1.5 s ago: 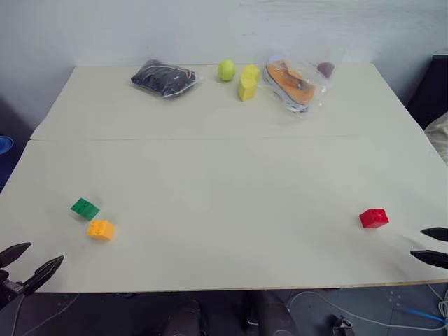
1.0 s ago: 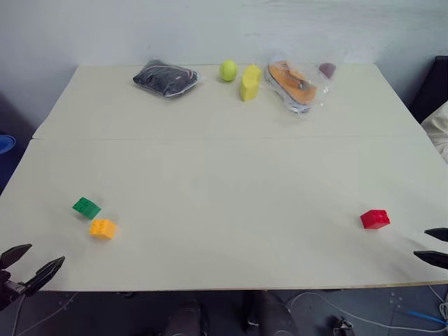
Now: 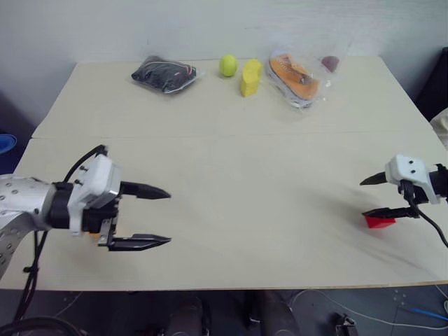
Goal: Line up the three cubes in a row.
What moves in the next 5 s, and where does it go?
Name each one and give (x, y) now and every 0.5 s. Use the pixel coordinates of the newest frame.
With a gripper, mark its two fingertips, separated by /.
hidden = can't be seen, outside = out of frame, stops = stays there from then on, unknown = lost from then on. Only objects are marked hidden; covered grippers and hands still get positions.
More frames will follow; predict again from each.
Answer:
red toy brick: (379, 218) (381, 218) (382, 217) (383, 217) (335, 227) (288, 234) (288, 228) (287, 223) stops
left gripper: (171, 196)/(171, 239) (177, 194)/(177, 238) (183, 192)/(182, 236) (188, 190)/(186, 234) (197, 191)/(196, 236) (209, 192)/(206, 236) (212, 189)/(210, 234) (216, 188)/(214, 232) (155, 181)/(168, 216) (34, 225)/(70, 237) (50, 193)/(79, 207)
right gripper: (360, 184)/(362, 213) (365, 191)/(370, 219) (370, 198)/(378, 225) (374, 206)/(382, 227) (329, 217)/(335, 238) (286, 224)/(290, 245) (284, 217)/(290, 243) (283, 211)/(291, 245) (283, 169)/(288, 205) (265, 158)/(274, 195) (259, 162)/(267, 202)

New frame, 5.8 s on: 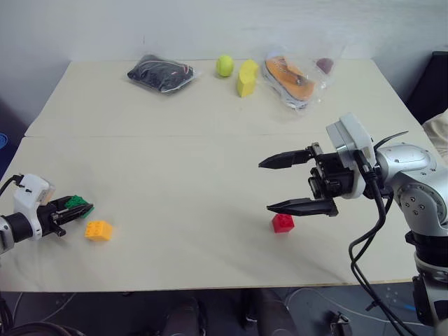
red toy brick: (283, 223) (285, 224) (290, 224) (292, 225) (292, 225) (284, 223) (286, 224) (286, 224) stops
green toy brick: (80, 207) (144, 204) (210, 215) (229, 223) (232, 223) (225, 224) (226, 224) (227, 224) stops
orange-yellow toy brick: (99, 230) (102, 228) (108, 223) (110, 221) (110, 222) (100, 229) (102, 228) (102, 228) (118, 227) (157, 224) (172, 219)
left gripper: (74, 197)/(93, 205) (147, 196)/(156, 210) (217, 207)/(219, 227) (235, 215)/(237, 233) (239, 211)/(240, 239) (117, 174)/(134, 200) (107, 199)/(117, 229) (109, 214)/(111, 240) (125, 217)/(125, 238) (163, 214)/(162, 234) (179, 210)/(177, 228)
right gripper: (258, 166)/(267, 207) (278, 190)/(289, 231) (302, 204)/(310, 243) (312, 203)/(313, 241) (311, 199)/(309, 235) (303, 183)/(305, 220) (295, 184)/(301, 221) (295, 187)/(302, 225) (297, 192)/(304, 230) (301, 199)/(307, 237) (302, 200)/(306, 238)

